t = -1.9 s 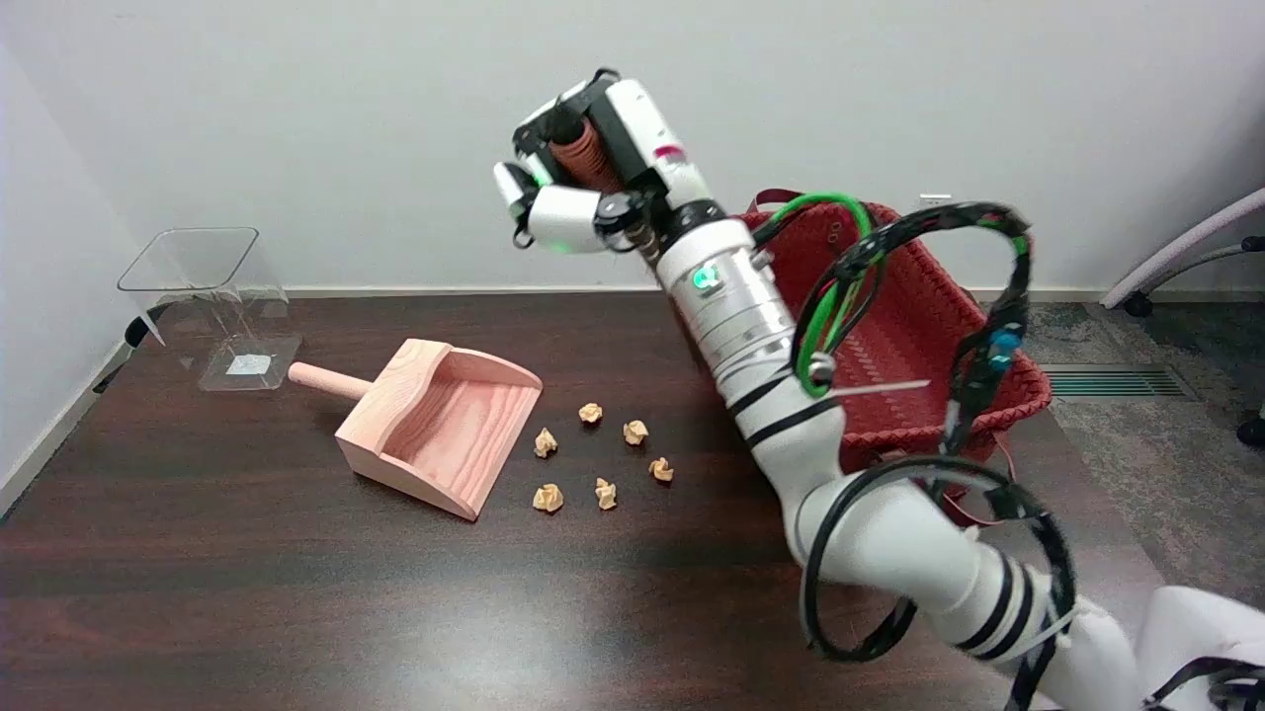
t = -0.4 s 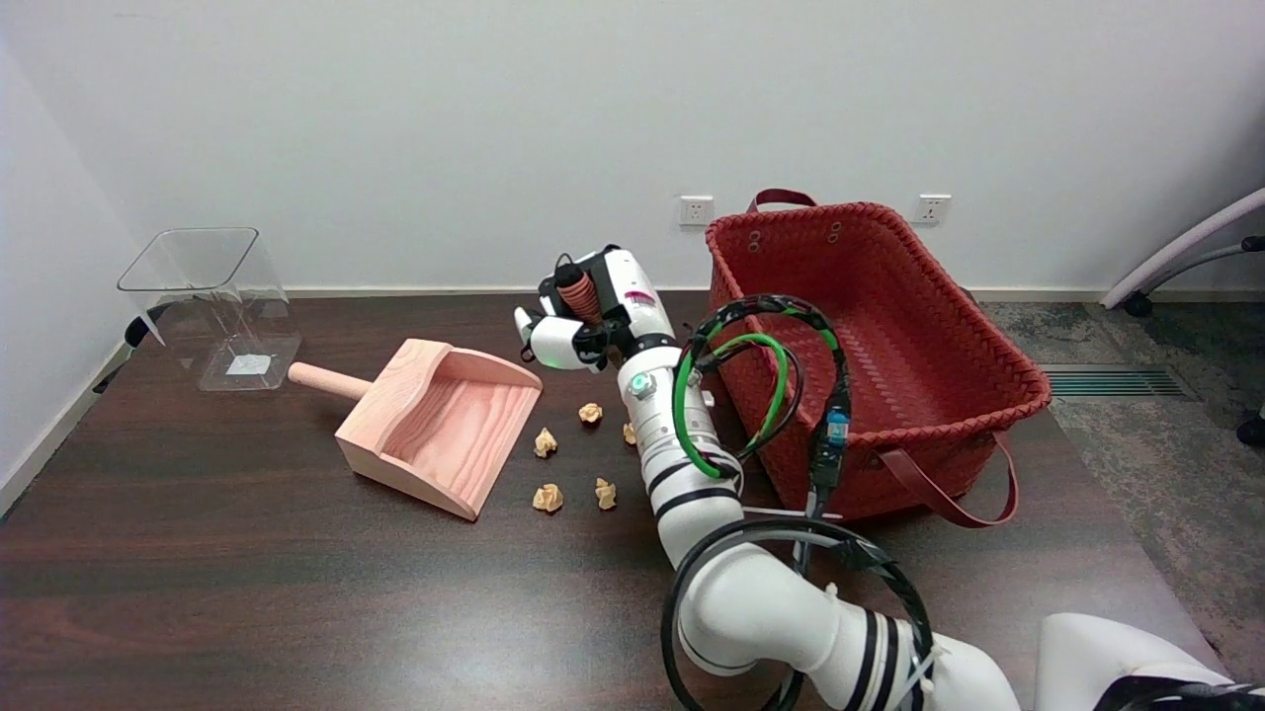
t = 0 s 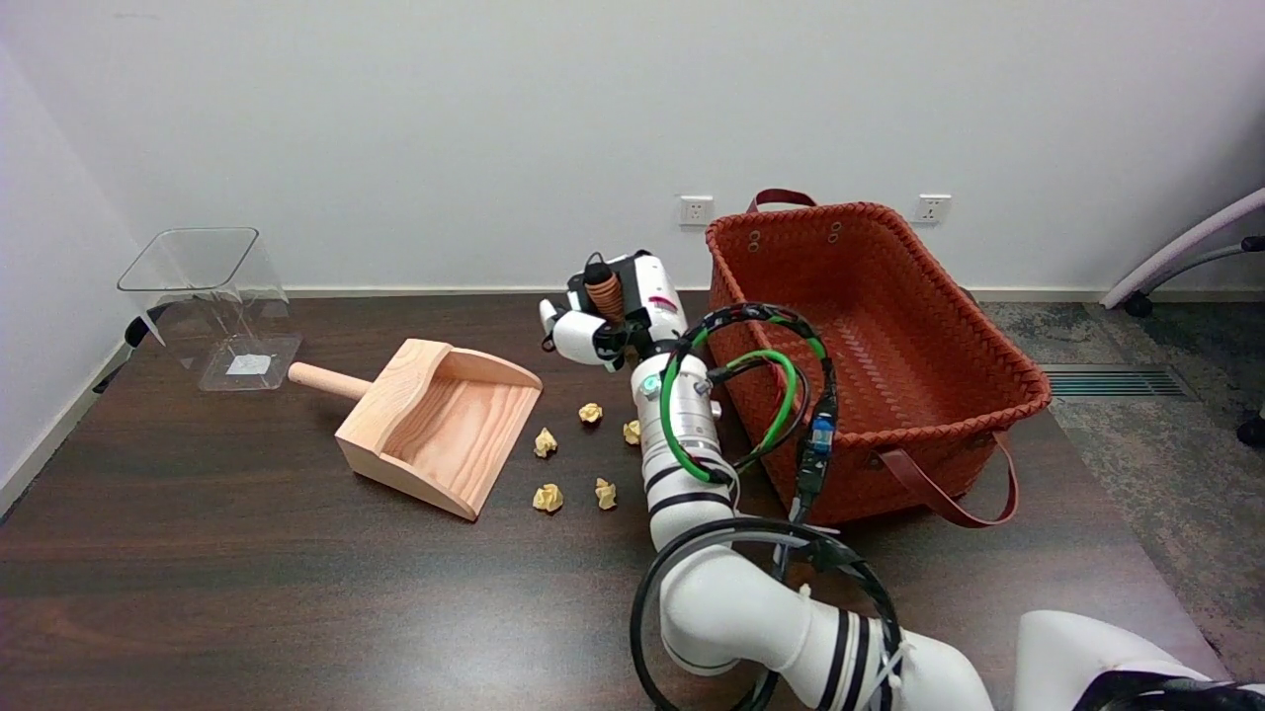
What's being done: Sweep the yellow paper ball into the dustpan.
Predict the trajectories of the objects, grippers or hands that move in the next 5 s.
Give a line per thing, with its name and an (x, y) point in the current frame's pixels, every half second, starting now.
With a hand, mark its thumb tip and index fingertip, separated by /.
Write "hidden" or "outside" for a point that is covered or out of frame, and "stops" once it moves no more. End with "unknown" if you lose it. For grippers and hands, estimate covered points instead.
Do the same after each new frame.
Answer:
brown straw hand broom: (648, 403) (654, 405) (627, 411) (578, 400) (543, 391) (513, 384) (478, 382) (500, 354) (538, 320) (545, 320) (506, 350)
yellow paper ball: (589, 413) (589, 413) (589, 413) hidden hidden hidden hidden hidden hidden hidden (546, 393)
yellow paper ball: (635, 431) (635, 431) hidden hidden hidden hidden hidden hidden (425, 427) stops
yellow paper ball: (546, 442) (546, 442) (546, 442) hidden hidden hidden (425, 436) (416, 435) (405, 433) stops
yellow paper ball: (547, 498) (547, 498) (547, 498) hidden hidden hidden (413, 452) (405, 450) (395, 446) stops
yellow paper ball: (605, 494) (605, 494) (605, 494) hidden hidden hidden (425, 456) (418, 451) (409, 444) stops
five-fingered robot hand: (546, 304)/(579, 306) (563, 296)/(599, 302) (536, 298)/(575, 306) (491, 279)/(531, 293) (458, 258)/(499, 276) (435, 241)/(478, 261) (426, 230)/(468, 251) (441, 203)/(480, 224) (461, 174)/(496, 194) (459, 179)/(494, 195) (440, 204)/(472, 217)

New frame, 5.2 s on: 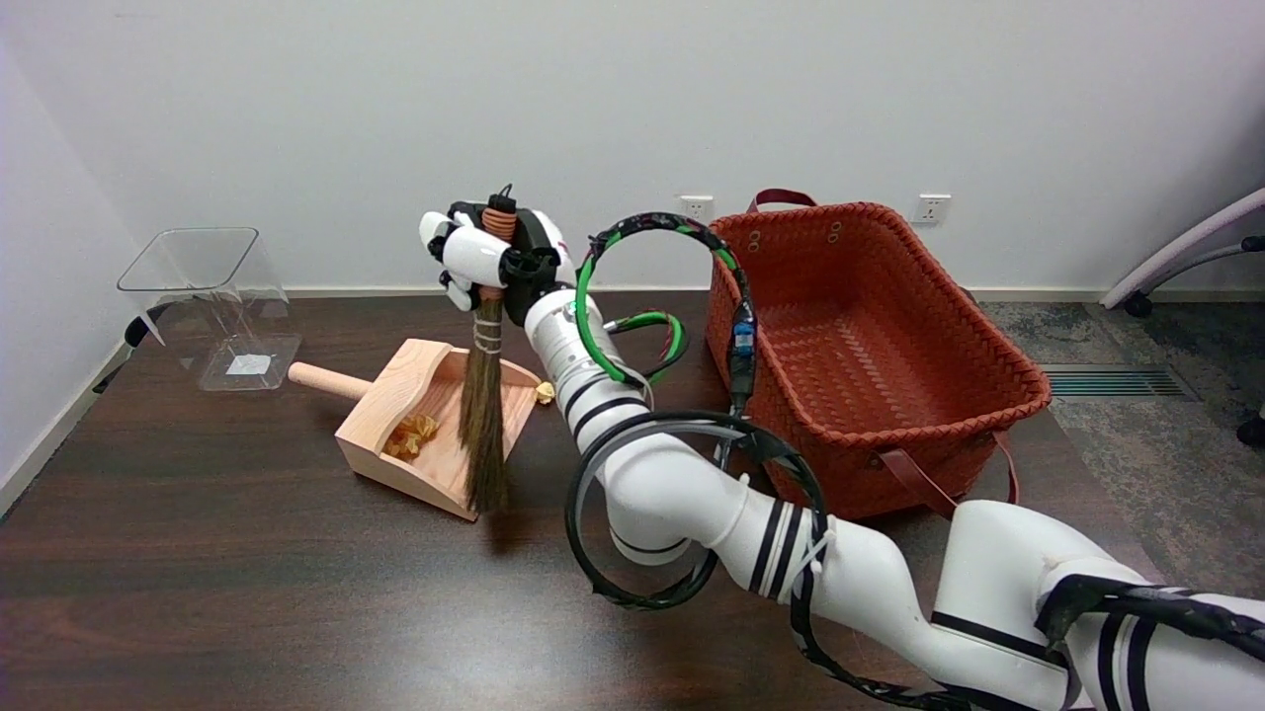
brown straw hand broom: (488, 363) (451, 399) (419, 391) (436, 348) (491, 310) (530, 327) (562, 357) (575, 389) (544, 418) (502, 432) (464, 398)
five-fingered robot hand: (431, 215)/(462, 227) (403, 247)/(433, 257) (364, 237)/(397, 247) (359, 199)/(394, 207) (393, 185)/(425, 192) (427, 213)/(456, 217) (459, 249)/(485, 250) (470, 288)/(495, 286) (439, 310)/(466, 306) (401, 308)/(431, 304) (369, 278)/(402, 275)

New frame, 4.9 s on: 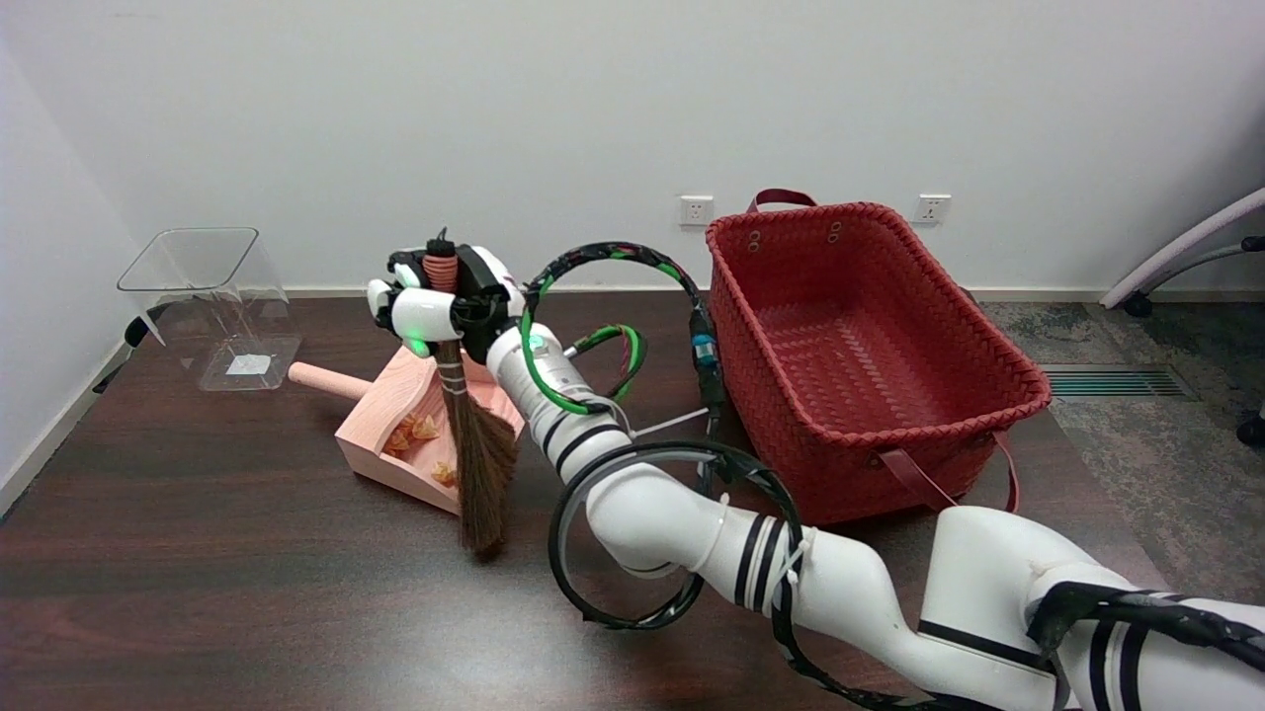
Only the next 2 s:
brown straw hand broom: (470, 405) (439, 371) (478, 317) (516, 262) (540, 229)
yellow paper ball: (445, 474) (429, 464) (421, 460) (414, 457) (409, 454)
five-fingered robot hand: (376, 284)/(407, 280) (344, 255)/(379, 251) (364, 216)/(398, 213) (383, 177)/(416, 175) (395, 154)/(427, 152)

